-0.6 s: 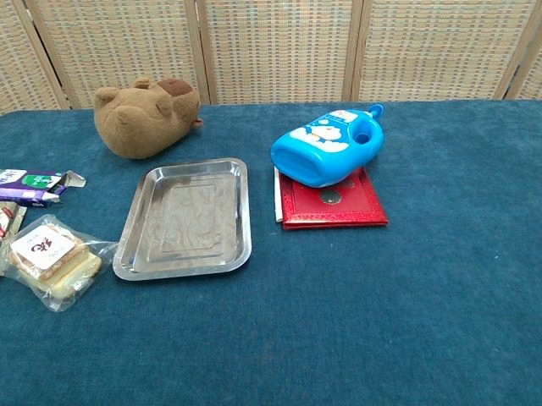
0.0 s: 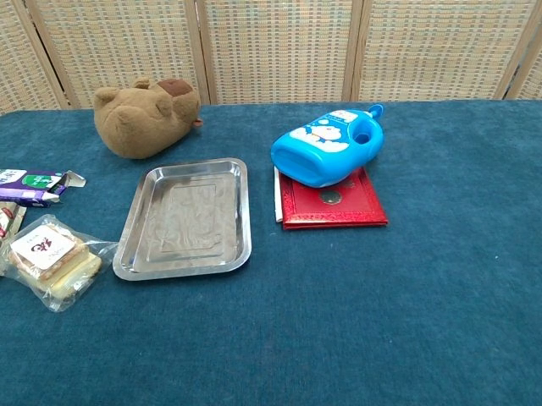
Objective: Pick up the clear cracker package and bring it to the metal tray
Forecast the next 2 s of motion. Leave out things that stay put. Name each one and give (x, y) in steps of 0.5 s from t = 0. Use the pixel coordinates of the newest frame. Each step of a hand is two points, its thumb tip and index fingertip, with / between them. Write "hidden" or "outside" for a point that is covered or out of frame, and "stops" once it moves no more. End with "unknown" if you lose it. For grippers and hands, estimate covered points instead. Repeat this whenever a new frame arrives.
clear cracker package: (54, 261) (53, 262) (42, 227) (121, 167) (182, 200)
robot hand: outside (35, 285)/(106, 195) (37, 247)/(70, 195) (124, 183)/(147, 135) (174, 210)/(212, 153)

